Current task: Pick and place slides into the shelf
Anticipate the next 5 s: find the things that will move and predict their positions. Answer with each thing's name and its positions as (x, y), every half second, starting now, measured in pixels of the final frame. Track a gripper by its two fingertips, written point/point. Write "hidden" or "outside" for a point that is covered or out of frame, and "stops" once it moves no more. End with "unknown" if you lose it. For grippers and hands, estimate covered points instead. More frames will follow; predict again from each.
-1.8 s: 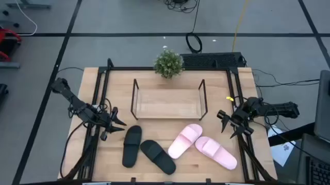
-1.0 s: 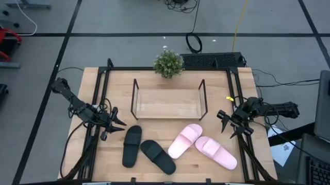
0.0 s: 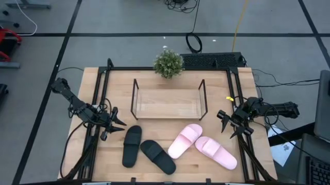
robot's left gripper: (126, 126)/(125, 130) (126, 126)/(125, 130) (127, 126)/(125, 130) (124, 113)/(123, 117) (121, 109)/(120, 114) (117, 105)/(117, 109) (123, 106)/(123, 112) (130, 140)/(130, 146) (137, 145)/(137, 150) (131, 140)/(132, 144) (131, 141)/(132, 145)
robot's right gripper: (230, 138)/(222, 133) (234, 136)/(226, 131) (233, 135)/(225, 129) (220, 114)/(216, 106) (212, 109)/(210, 101) (217, 107)/(216, 98) (210, 117)/(207, 107) (194, 121)/(194, 112) (196, 123)/(196, 114) (195, 119)/(196, 109) (195, 119)/(196, 109)

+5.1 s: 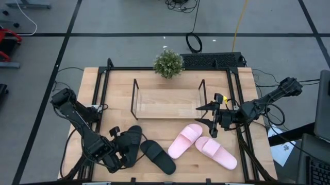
robot's left gripper: (131, 141)/(132, 145) (131, 141)/(132, 145) (131, 140)/(132, 144) (130, 137)/(133, 145) (131, 142)/(134, 152) (133, 143)/(135, 152) (132, 140)/(135, 149) (131, 139)/(133, 148) (131, 139)/(134, 147) (132, 139)/(133, 143) (132, 142)/(132, 142)

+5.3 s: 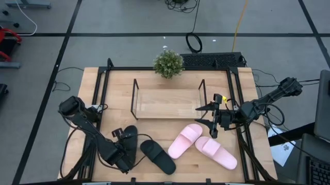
black slide sandal: (129, 146) (134, 147) (150, 130) (157, 111) (153, 103) (149, 101) (148, 99) (146, 100) (145, 103) stops
robot's left gripper: (129, 142)/(129, 142) (137, 142)/(137, 142) (154, 120)/(154, 120) (155, 100)/(155, 100) (151, 95)/(151, 95) (148, 93)/(148, 93) (149, 93)/(149, 93) (147, 95)/(147, 95) (146, 97)/(146, 97) stops
robot's right gripper: (195, 119)/(195, 110) (194, 119)/(195, 110) (195, 119)/(196, 110) (194, 117)/(196, 108) (197, 102)/(201, 94) (200, 96)/(206, 88) stops

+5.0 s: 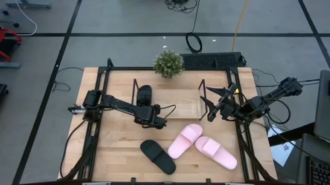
robot's left gripper: (145, 98)/(145, 98) (146, 99)/(146, 99) (145, 100)/(145, 101) (145, 100)/(145, 101) (145, 99)/(145, 103) (148, 101)/(147, 107) (152, 131)/(153, 138) (164, 153)/(167, 159) (163, 157)/(166, 163) (167, 152)/(170, 158) (164, 151)/(168, 156)

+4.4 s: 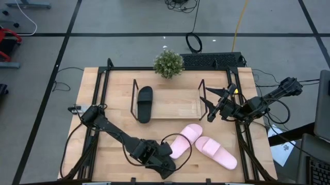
black slide sandal: (158, 157) (158, 157) (158, 157) (158, 157) (158, 157) (158, 157) (156, 155) (153, 153) stops
robot's left gripper: (167, 156)/(170, 162) (164, 151)/(167, 156) (159, 150)/(163, 155) (158, 153)/(162, 158) (157, 154)/(161, 158) (154, 152)/(158, 156) (150, 149)/(154, 154) (150, 148)/(154, 152) (150, 148)/(154, 152) (146, 146)/(150, 151) (146, 146)/(150, 150)

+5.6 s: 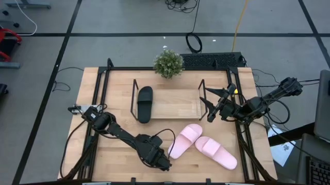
black slide sandal: (152, 151) (156, 152) (160, 153) (164, 144) (167, 120) (167, 107) (165, 100) (164, 99) (162, 102) (161, 104) (163, 105)
robot's left gripper: (145, 146)/(147, 148) (145, 146)/(145, 146) (156, 147)/(156, 147) (161, 133)/(161, 133) (165, 107)/(165, 107) (163, 97)/(163, 97) (164, 92)/(164, 92) (164, 91)/(164, 91) (161, 96)/(161, 96) stops

